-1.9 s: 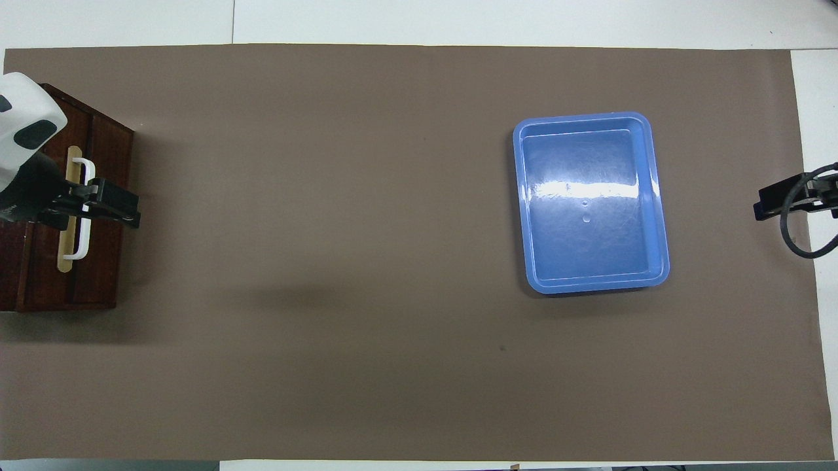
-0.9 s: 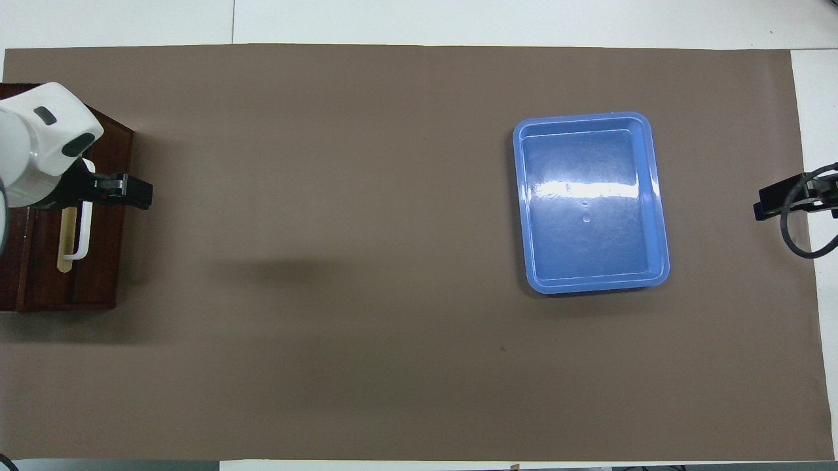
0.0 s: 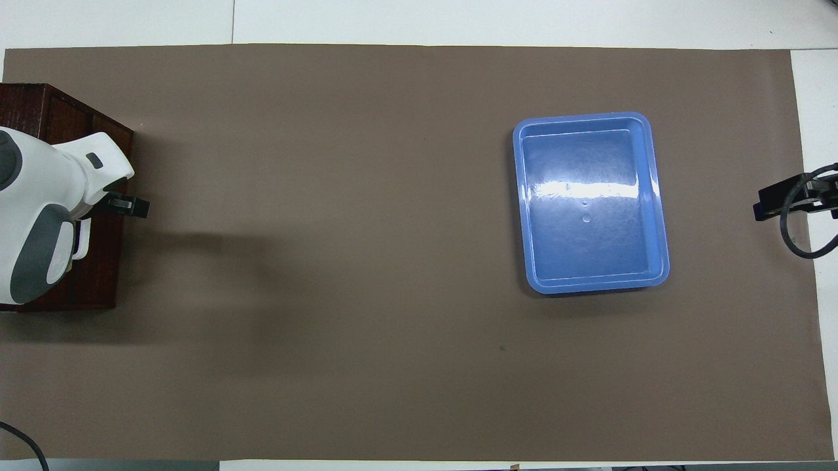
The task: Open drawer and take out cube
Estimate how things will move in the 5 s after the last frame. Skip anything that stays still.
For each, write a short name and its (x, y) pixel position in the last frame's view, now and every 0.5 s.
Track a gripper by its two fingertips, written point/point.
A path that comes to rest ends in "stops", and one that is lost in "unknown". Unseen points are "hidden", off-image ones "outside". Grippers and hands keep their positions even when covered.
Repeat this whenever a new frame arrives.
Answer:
wooden drawer with white handle: (18, 201) (36, 201) (105, 200) stops
yellow cube: hidden hidden hidden hidden (131, 218) (131, 218) (130, 216) (126, 201) (165, 190) (330, 218) (427, 237)
robot's left gripper: (132, 208)/(73, 197) (159, 209)/(102, 199) (249, 211)/(194, 209) (247, 205)/(189, 212) (124, 164)/(80, 208) (119, 179)/(109, 232) (122, 191)/(119, 242) (99, 180)/(98, 214) (194, 172)/(199, 207) (345, 202)/(358, 234) (409, 225)/(422, 256)
robot's right gripper: (834, 209)/(762, 212) (834, 209)/(762, 212) (833, 211)/(761, 213) (833, 211)/(761, 213) (832, 211)/(760, 213) (831, 210)/(759, 213) (830, 210)/(758, 213) (810, 221)/(741, 217) (666, 250)/(619, 211) (564, 248)/(541, 195) (506, 257)/(482, 207)

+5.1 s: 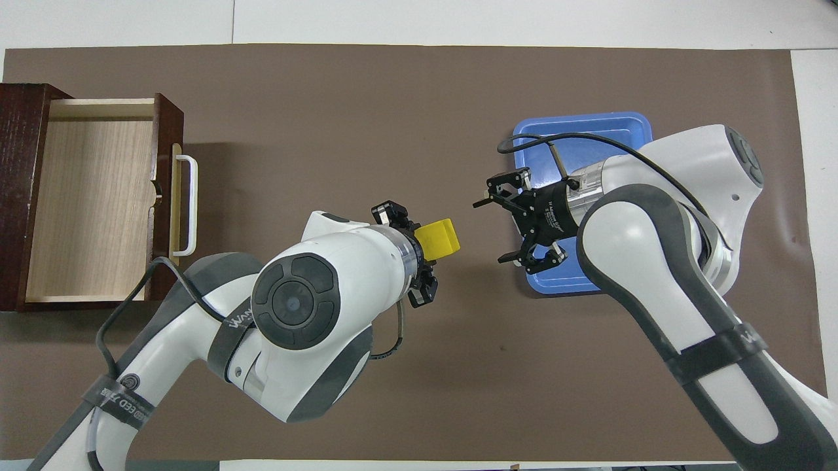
yellow cube: (437, 239) (441, 239) (440, 239) (440, 239) (440, 239) (456, 227) (488, 206) (518, 220) (549, 234) (568, 243) (565, 249)
robot's left gripper: (414, 227)/(427, 258) (419, 227)/(432, 258) (418, 227)/(432, 258) (418, 228)/(431, 258) (418, 228)/(431, 258) (382, 205)/(406, 256) (263, 177)/(268, 229) (186, 175)/(182, 227) stops
robot's right gripper: (501, 256)/(478, 206) (473, 257)/(449, 210) (454, 265)/(428, 218) (449, 264)/(426, 220) (444, 254)/(429, 225) (444, 246)/(430, 217) (513, 215)/(505, 184) (578, 215)/(573, 185) (568, 253)/(558, 227) (560, 264)/(552, 238) (561, 267)/(552, 237)

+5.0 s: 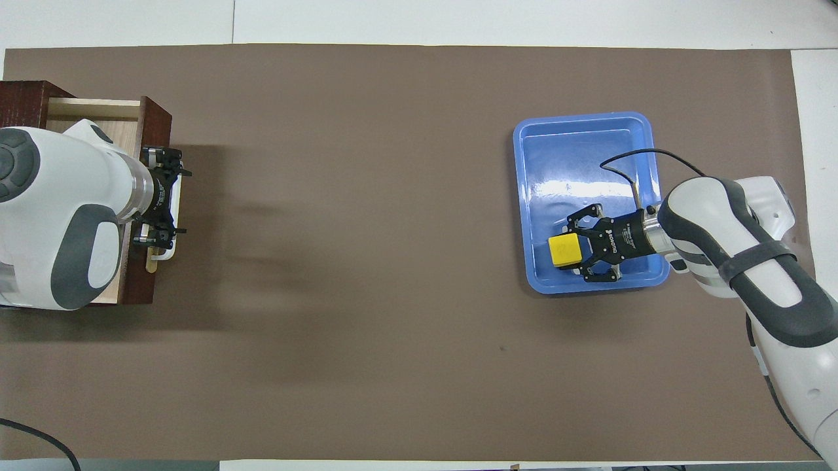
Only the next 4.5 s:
wooden drawer with white handle: (89, 201) (89, 201) (83, 201) (45, 201) (18, 201) stops
robot's left gripper: (184, 175)/(180, 227) (212, 175)/(202, 226) (168, 170)/(159, 222) (90, 174)/(75, 225) (87, 174)/(70, 225) (143, 173)/(107, 219) (110, 213)/(44, 240) (132, 225)/(66, 242) (129, 226)/(59, 241) (131, 235)/(61, 247)
robot's right gripper: (561, 267)/(553, 235) (567, 272)/(555, 229) (589, 255)/(573, 206) (675, 233)/(636, 187) (778, 211)/(713, 202) outside/(769, 216) (832, 213)/(761, 217) outside/(770, 228) stops

